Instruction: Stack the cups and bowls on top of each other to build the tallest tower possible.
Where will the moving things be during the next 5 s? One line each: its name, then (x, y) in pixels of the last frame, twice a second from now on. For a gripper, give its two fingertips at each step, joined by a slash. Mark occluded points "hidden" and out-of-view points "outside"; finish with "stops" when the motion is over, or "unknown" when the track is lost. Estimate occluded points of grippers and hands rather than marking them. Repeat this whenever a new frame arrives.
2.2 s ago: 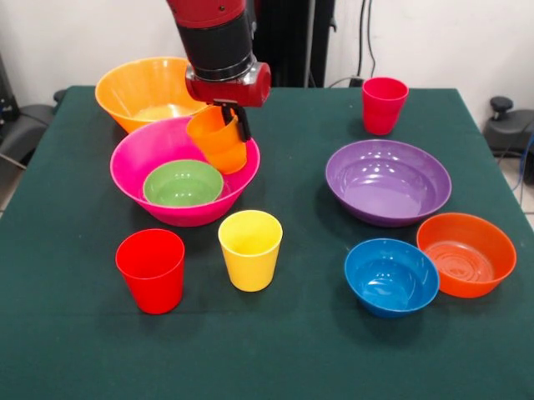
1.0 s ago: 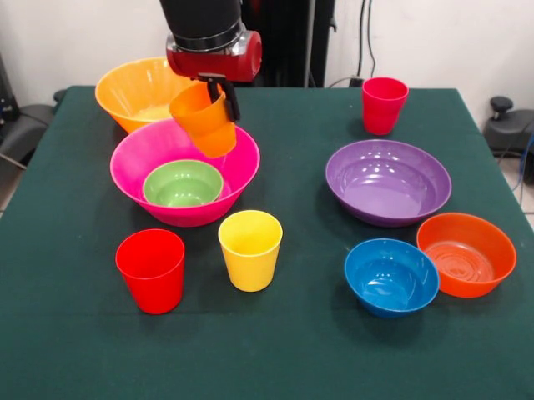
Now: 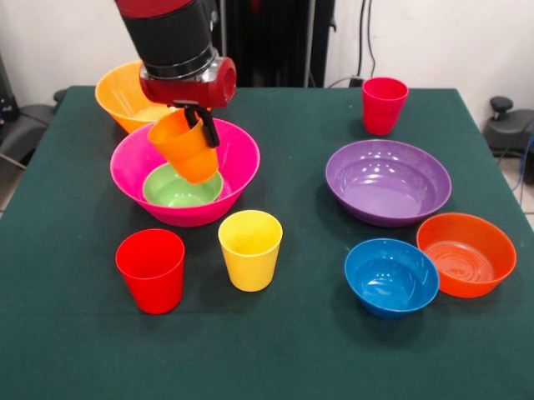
orange cup: (184, 146) (176, 158) (179, 164) (186, 166) (186, 166) (189, 167) stops
gripper: (209, 146)/(209, 146) (198, 159)/(198, 159) (205, 165)/(202, 164) (219, 167)/(194, 165) (220, 168)/(194, 166) (206, 155)/(178, 153) (198, 135)/(168, 132) (221, 121)/(189, 119) (246, 111)/(213, 109) (259, 109)/(226, 108) (274, 112)/(241, 111)

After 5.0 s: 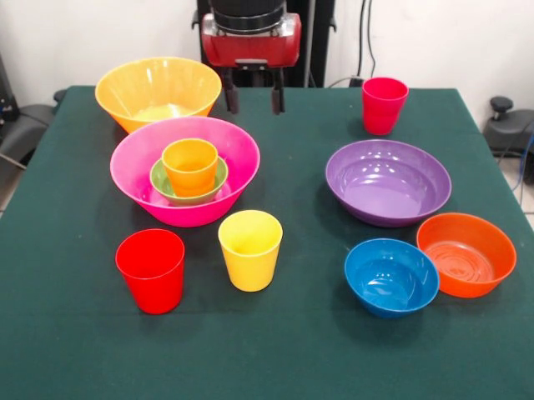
gripper: (275, 112)/(242, 112) (303, 115)/(270, 115) (306, 115)/(273, 116) (312, 123)/(280, 124) (350, 133)/(318, 133) (376, 134)/(344, 133) (364, 129)/(333, 127) (371, 125)/(341, 122) (380, 124)/(349, 121) (379, 135)/(349, 132) (409, 136)/(381, 131)

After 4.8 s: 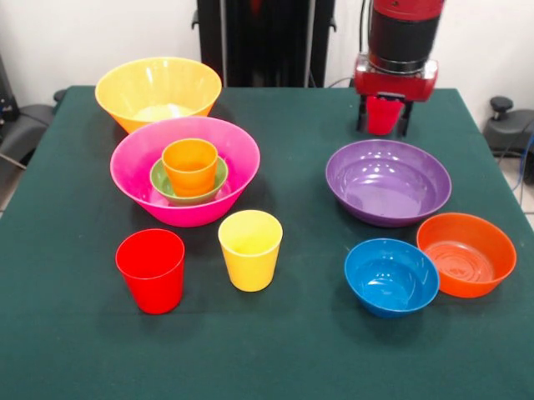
gripper: (396, 136)/(367, 133) (409, 136)/(382, 131) (403, 137)/(376, 131) (413, 142)/(386, 135) (429, 145)/(401, 138) (438, 171)/(408, 164) (442, 185)/(412, 177) (446, 185)/(416, 176) (461, 181)/(431, 172) (458, 188)/(429, 178) (451, 190)/(423, 181)

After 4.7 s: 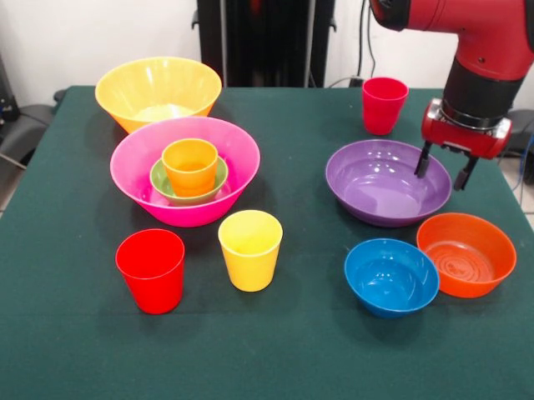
shallow purple bowl: (388, 182) (388, 182) (388, 182) (388, 183) (390, 183) (383, 180) (381, 175) (367, 119) (338, 79) (318, 74) (294, 83)
gripper: (454, 189)/(426, 180) (451, 191)/(423, 181) (451, 191)/(423, 181) (451, 197)/(424, 187) (452, 199)/(425, 189) (435, 197)/(429, 194) (436, 185)/(434, 184) (425, 121)/(425, 121) (392, 72)/(392, 72) (372, 69)/(372, 69) (343, 81)/(343, 81)

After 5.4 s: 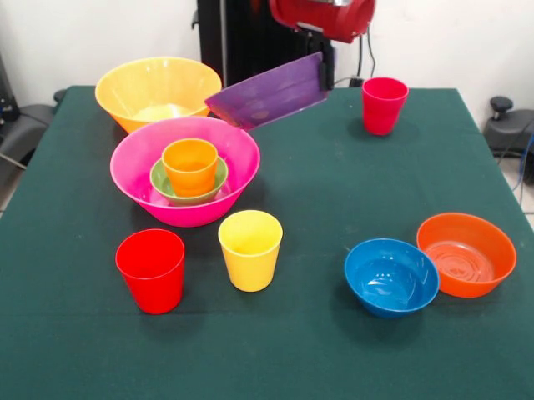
shallow purple bowl: (270, 90) (258, 82) (253, 69) (234, 74) (213, 96) (209, 108) (204, 109) (192, 95) (166, 89) (148, 107) (153, 129)
gripper: (318, 87)/(318, 87) (309, 74)/(309, 74) (309, 58)/(309, 58) (279, 65)/(279, 65) (263, 85)/(263, 85) (257, 97)/(257, 97) (251, 94)/(251, 94) (241, 77)/(241, 77) (208, 72)/(208, 72) (190, 88)/(190, 88) (199, 116)/(199, 116)

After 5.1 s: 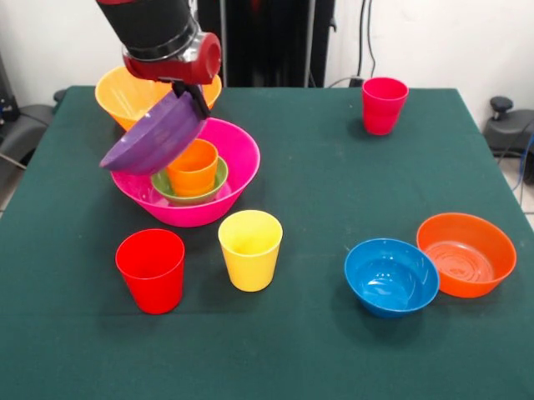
orange cup: (191, 168) (201, 170) (204, 171) stops
small green bowl: (189, 180) (198, 181) (203, 181) stops
shallow purple bowl: (155, 134) (165, 137) (153, 143) (154, 144) (155, 145) (158, 147) stops
gripper: (201, 118)/(201, 118) (212, 121)/(212, 121) (235, 134)/(206, 132) (241, 135)/(211, 134) (240, 136)/(210, 134) (256, 144)/(226, 144) (298, 145)/(266, 146) (310, 142)/(278, 144) (299, 127)/(265, 128) (274, 107)/(239, 107) (250, 103)/(217, 103)

